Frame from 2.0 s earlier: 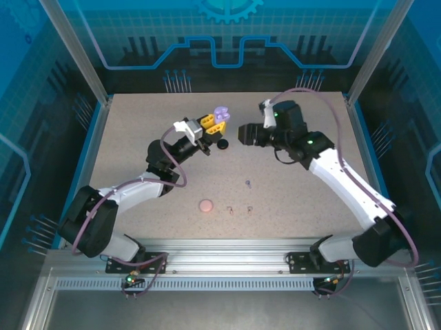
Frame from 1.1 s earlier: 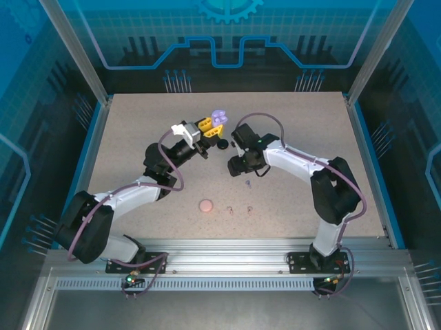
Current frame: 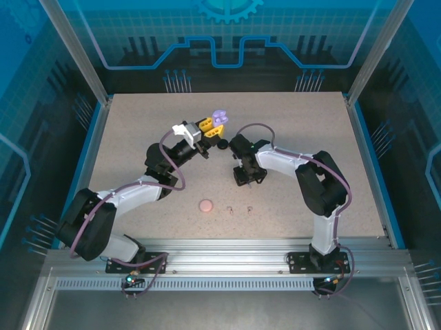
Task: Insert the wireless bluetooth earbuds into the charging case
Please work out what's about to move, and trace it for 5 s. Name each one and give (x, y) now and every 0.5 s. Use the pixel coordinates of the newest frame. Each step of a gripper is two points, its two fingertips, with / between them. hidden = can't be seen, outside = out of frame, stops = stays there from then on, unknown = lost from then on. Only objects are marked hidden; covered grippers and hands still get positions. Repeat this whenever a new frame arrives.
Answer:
purple charging case: (220, 118) (220, 118) (220, 118) (220, 118) (220, 118) (220, 118) (221, 118) (222, 118) (228, 119) stops
robot's left gripper: (219, 122)/(222, 126) (219, 122)/(222, 126) (219, 122)/(222, 126) (219, 122)/(222, 126) (219, 122)/(222, 126) (219, 122)/(222, 126) (219, 122)/(223, 126) (220, 122)/(224, 126) (228, 122)/(231, 126) stops
robot's right gripper: (242, 182)/(251, 179) (243, 184)/(250, 181) (243, 185)/(248, 183) (242, 185)/(250, 182) (242, 185)/(249, 182) (244, 186)/(249, 183) (244, 184)/(247, 183) (250, 138)/(253, 137) (250, 108)/(254, 108) (234, 110)/(238, 110) (232, 115)/(235, 115)

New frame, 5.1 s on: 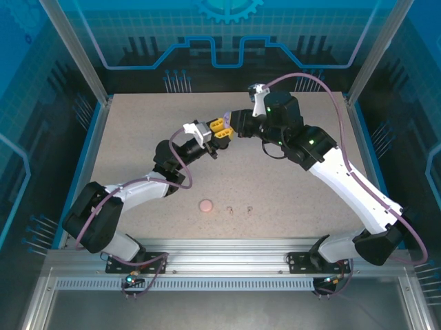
purple charging case: (229, 120) (230, 120) (230, 120) (231, 121) (232, 121) (234, 126) (232, 132) (223, 141) (213, 150) (211, 150) (208, 151)
robot's left gripper: (230, 123)/(233, 127) (230, 123)/(233, 127) (231, 123)/(234, 127) (230, 122)/(233, 126) (231, 123)/(234, 127) (233, 126)/(235, 130) (233, 126)/(236, 131) (222, 145)/(225, 147) (209, 152)/(213, 152) (207, 149)/(211, 148) (204, 154)/(209, 153)
robot's right gripper: (232, 116)/(235, 116) (232, 118)/(235, 118) (231, 118)/(238, 118) (231, 113)/(247, 114) (234, 90)/(245, 91) (226, 109)/(228, 109) (243, 123)/(251, 123) (249, 139)/(262, 139) (248, 141)/(262, 142) (244, 145)/(258, 146) (242, 147)/(258, 147)

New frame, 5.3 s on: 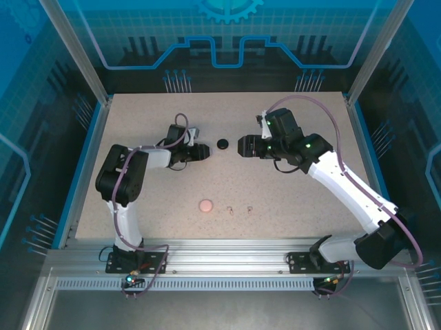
robot's left gripper: (200, 154)/(208, 153) (189, 140)/(199, 139) (184, 124)/(194, 124) (178, 127)/(188, 127) (172, 129)/(182, 129) stops
robot's right gripper: (241, 147)/(258, 147) (239, 148)/(257, 148) (229, 158)/(248, 156) (212, 180)/(230, 177) (198, 197)/(216, 192) (197, 206)/(215, 201) (201, 211)/(214, 204) (202, 211)/(210, 201) (203, 209)/(213, 196) (199, 190)/(215, 183) (198, 193)/(217, 192)

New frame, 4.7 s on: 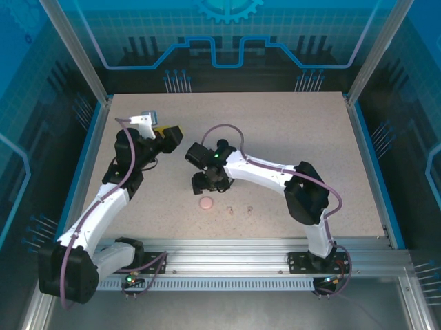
pink charging case: (206, 204) (206, 204) (206, 204) (206, 204) (206, 202) (207, 201) hidden hidden hidden hidden (227, 126)
robot's left gripper: (169, 128)/(180, 127) (168, 128)/(180, 127) (168, 127)/(179, 126) (167, 126)/(178, 125) (167, 126)/(179, 125) (169, 125)/(180, 124) (188, 124)/(199, 126) (208, 128)/(219, 131) (218, 129)/(227, 133) (221, 132)/(228, 135) (224, 132)/(229, 135)
robot's right gripper: (200, 191)/(218, 188) (197, 197)/(216, 197) (197, 201)/(215, 202) (197, 204)/(213, 204) (200, 204)/(212, 204) (204, 188)/(215, 189) (223, 151)/(234, 154) (240, 133)/(250, 137) (236, 128)/(245, 134) (231, 125)/(239, 132) (224, 124)/(232, 131)

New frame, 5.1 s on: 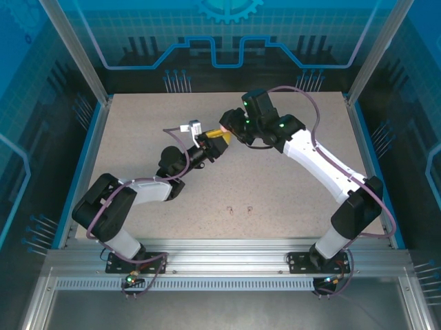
robot's right gripper: (223, 123)/(231, 131) (221, 124)/(230, 131) (221, 124)/(229, 131) (220, 124)/(228, 131) (219, 123)/(227, 130) (219, 121)/(226, 129) (223, 113)/(236, 126) (245, 114)/(260, 116) (233, 128)/(245, 123) (231, 129)/(241, 125) (243, 126)/(252, 125)

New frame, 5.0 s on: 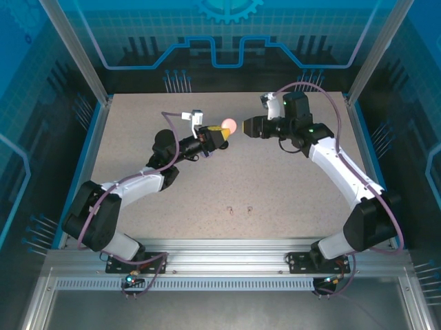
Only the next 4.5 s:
pink charging case: (229, 126) (229, 125) (229, 125) (229, 124) (229, 123) (229, 122) (230, 121) (232, 120) (237, 113) (240, 116)
robot's left gripper: (227, 130)/(228, 131) (227, 130)/(229, 131) (227, 129)/(228, 130) (227, 129)/(229, 130) (227, 128)/(229, 129) (228, 127)/(229, 128) (229, 128)/(230, 129) (225, 126)/(228, 129) (221, 114)/(226, 119) (223, 113)/(228, 119)
robot's right gripper: (243, 126)/(252, 125) (233, 128)/(242, 124) (233, 126)/(241, 124) (236, 125)/(244, 123) (235, 126)/(242, 125) (234, 126)/(239, 125) (235, 126)/(235, 126) (239, 123)/(239, 123) (245, 114)/(245, 114) (249, 118)/(249, 118)

